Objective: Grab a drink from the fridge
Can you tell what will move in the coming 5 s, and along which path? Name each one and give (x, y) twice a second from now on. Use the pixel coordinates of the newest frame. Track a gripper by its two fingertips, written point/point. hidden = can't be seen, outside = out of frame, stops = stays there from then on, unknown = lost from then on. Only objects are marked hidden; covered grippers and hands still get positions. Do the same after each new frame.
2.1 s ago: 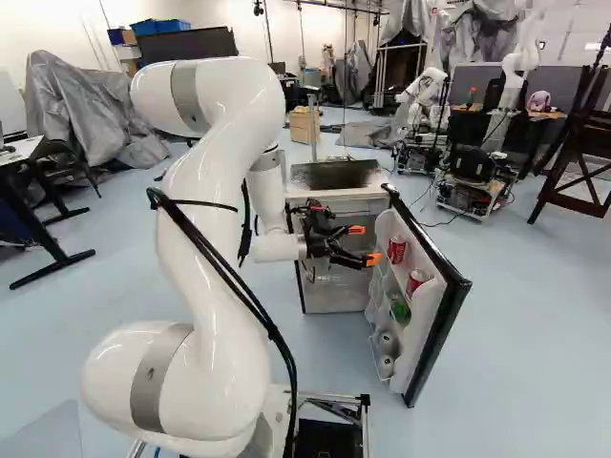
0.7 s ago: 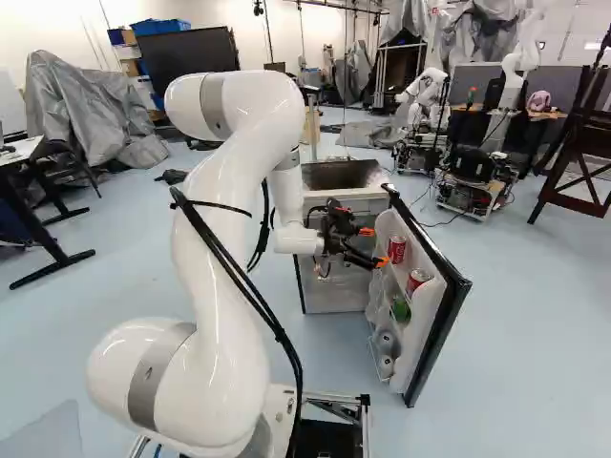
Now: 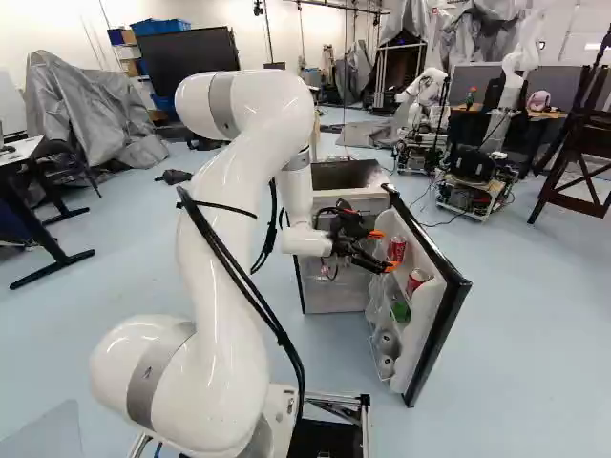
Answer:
red soda can: (396, 249) (396, 249) (396, 249) (396, 249) (396, 249) (397, 249) (401, 251) (400, 250) (398, 247) (396, 241) (391, 236)
black gripper with orange fingertips: (384, 235)/(398, 264) (384, 232)/(400, 262) (387, 231)/(403, 261) (391, 229)/(407, 259) (393, 231)/(409, 257) (396, 234)/(410, 253) (400, 239)/(411, 248) (399, 239)/(411, 248) (397, 235)/(408, 245) (394, 228)/(407, 236) (389, 224)/(401, 231)

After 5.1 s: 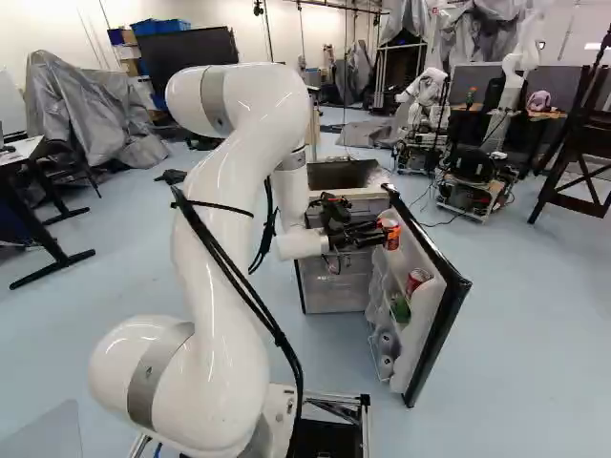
red soda can: (390, 235) (377, 230) (361, 225) (340, 221) (320, 222) (304, 226) (295, 222) (295, 214) (297, 202) (303, 193) (308, 183)
black gripper with orange fingertips: (388, 223)/(400, 230) (376, 219)/(387, 226) (360, 215)/(372, 220) (338, 211)/(352, 216) (314, 212)/(331, 216) (296, 217)/(314, 220) (287, 215)/(306, 217) (286, 205)/(307, 207) (288, 195)/(310, 197) (294, 185)/(315, 187) (301, 176)/(320, 177)

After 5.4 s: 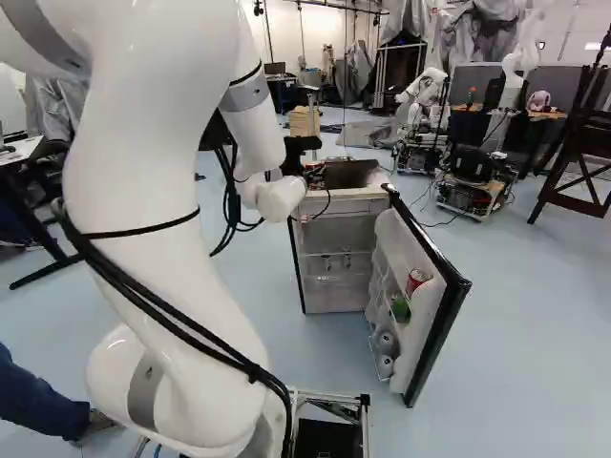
black gripper with orange fingertips: (305, 168)/(325, 170) (307, 167)/(326, 169) (309, 169)/(328, 170) (304, 171)/(335, 171) (299, 172)/(340, 172) (297, 172)/(341, 172) (297, 172)/(341, 172) (300, 173)/(344, 174) (314, 177)/(357, 181) (335, 183)/(377, 192) (354, 185)/(392, 198)

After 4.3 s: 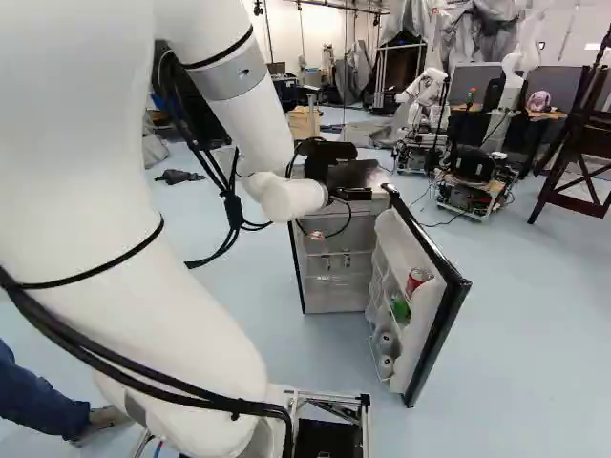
black gripper with orange fingertips: (327, 181)/(369, 188) (347, 185)/(388, 198) (364, 184)/(398, 199) (379, 182)/(409, 204) (392, 180)/(419, 205) (407, 180)/(431, 207) (421, 182)/(443, 210) (435, 187)/(455, 215) (444, 192)/(461, 221) (444, 195)/(457, 224) (441, 198)/(449, 225)

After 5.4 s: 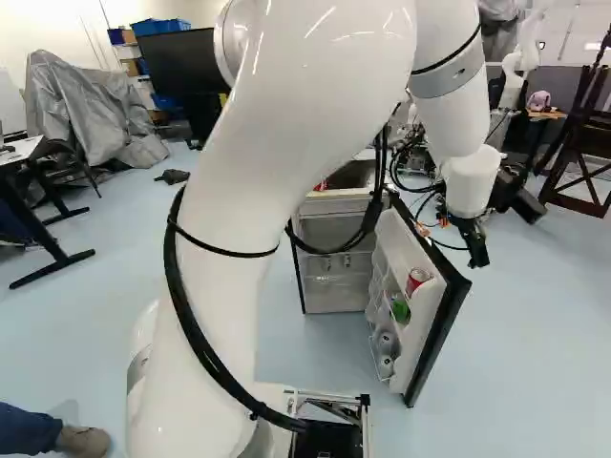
black mini fridge door: (416, 294) (416, 294) (416, 294) (411, 295) (398, 295) (383, 293) (369, 291) (359, 288) (351, 285) (343, 277) (341, 269)
black gripper with orange fingertips: (439, 200)/(443, 225) (436, 201)/(439, 227) (429, 203)/(432, 227) (419, 203)/(423, 228) (410, 203)/(415, 228) (400, 203)/(406, 227) (390, 202)/(397, 226) (378, 202)/(385, 225) (365, 201)/(372, 224) (348, 201)/(358, 224) (331, 204)/(343, 227)

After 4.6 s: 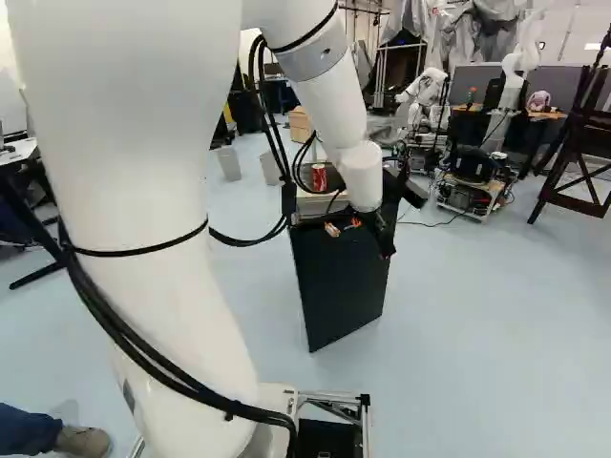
black mini fridge door: (342, 275) (341, 267) (342, 260) stops
black gripper with orange fingertips: (345, 201)/(355, 224) (327, 205)/(340, 228) (314, 211)/(333, 234) (305, 212)/(331, 229) (295, 212)/(328, 225) (290, 212)/(328, 221) (287, 212)/(329, 216) (286, 210)/(329, 213) (286, 207)/(329, 209) (287, 204)/(330, 206) (288, 202)/(331, 203)

